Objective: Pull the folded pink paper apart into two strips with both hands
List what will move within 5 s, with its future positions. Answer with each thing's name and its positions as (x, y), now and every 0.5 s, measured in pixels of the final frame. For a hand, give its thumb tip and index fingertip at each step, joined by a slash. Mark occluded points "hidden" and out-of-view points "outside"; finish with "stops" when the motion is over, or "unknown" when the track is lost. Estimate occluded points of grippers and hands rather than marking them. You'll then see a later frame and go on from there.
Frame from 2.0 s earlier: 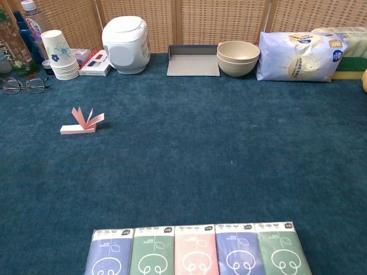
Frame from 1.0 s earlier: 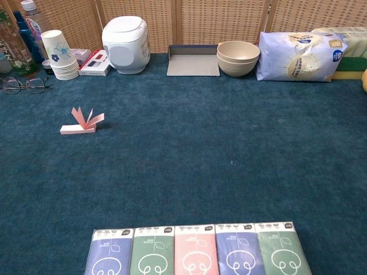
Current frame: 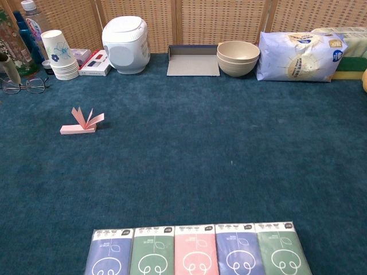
pink paper strip pad: (79, 129) (79, 129) (79, 129) (79, 129) (79, 129) (78, 129) (77, 127) (75, 122) (86, 82) (135, 65) (179, 77)
thin pink paper strip: (87, 119) (87, 119) (87, 119) (87, 119) (87, 119) (86, 119) (84, 117) (81, 112) (88, 70) (135, 48) (185, 58)
left robot hand: (1, 104)/(18, 84) (36, 122)/(47, 109) (54, 125)/(60, 116) (65, 128)/(70, 119) (68, 131)/(73, 122) (69, 134)/(73, 125) (68, 132)/(72, 124) (64, 124)/(69, 117) (73, 84)/(81, 72) (119, 64)/(136, 53) (161, 73)/(184, 60)
right robot hand: outside outside outside outside outside outside outside outside outside (350, 82)/(333, 41) (315, 84)/(300, 45)

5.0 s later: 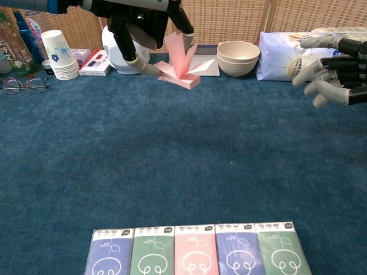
pink paper strip pad: (179, 77) (189, 82) (197, 87) (202, 91) (203, 93) (204, 95) (205, 97) stops
thin pink paper strip: (185, 58) (196, 64) (205, 69) (210, 74) (211, 75) (213, 78) (214, 80) (215, 80) (213, 83) (218, 91) (219, 88)
left robot hand: (161, 73)/(184, 60) (171, 78)/(193, 65) (179, 82)/(195, 72) (184, 87)/(197, 78) (185, 89)/(198, 80) (187, 91)/(198, 82) (187, 93)/(199, 84) stops
right robot hand: (315, 84)/(300, 45) (304, 84)/(288, 69) (281, 86)/(256, 61) (265, 99)/(236, 61) (251, 106)/(221, 73) (245, 104)/(215, 72) (241, 97)/(211, 66) (233, 104)/(209, 69) (232, 105)/(209, 70) (233, 107)/(211, 79) (235, 103)/(215, 78)

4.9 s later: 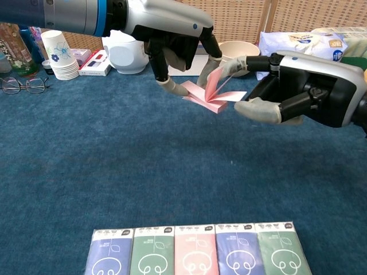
pink paper strip pad: (205, 98) (205, 98) (211, 101) (211, 101) (210, 101) (209, 102) (206, 104) (199, 108) (171, 101) (158, 109) (167, 127)
thin pink paper strip: (220, 88) (217, 85) (218, 86) (225, 91) (229, 94) (231, 95) (233, 95) (233, 96) (256, 104) (248, 139) (223, 168)
left robot hand: (188, 93)/(200, 85) (188, 94)/(199, 86) (193, 97)/(206, 88) (194, 97)/(206, 89) (194, 98)/(205, 91) (192, 101)/(204, 94) (194, 100)/(203, 95) (188, 104)/(195, 99) (161, 96)/(168, 92) (145, 90)/(158, 85) (140, 84)/(171, 60)
right robot hand: (235, 105)/(216, 78) (238, 93)/(211, 74) (235, 95)/(212, 73) (235, 95)/(214, 86) (235, 94)/(218, 96) (235, 93)/(225, 101) (236, 94)/(225, 102) (241, 94)/(231, 102) (263, 94)/(249, 97) (290, 93)/(270, 74) (316, 81)/(294, 42)

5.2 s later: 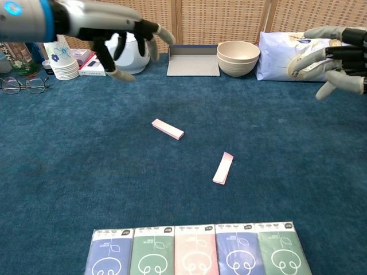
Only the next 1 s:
left robot hand: (135, 80)/(174, 44) (38, 61)/(68, 9) outside
right robot hand: (326, 74)/(304, 34) (350, 73)/(330, 27) outside

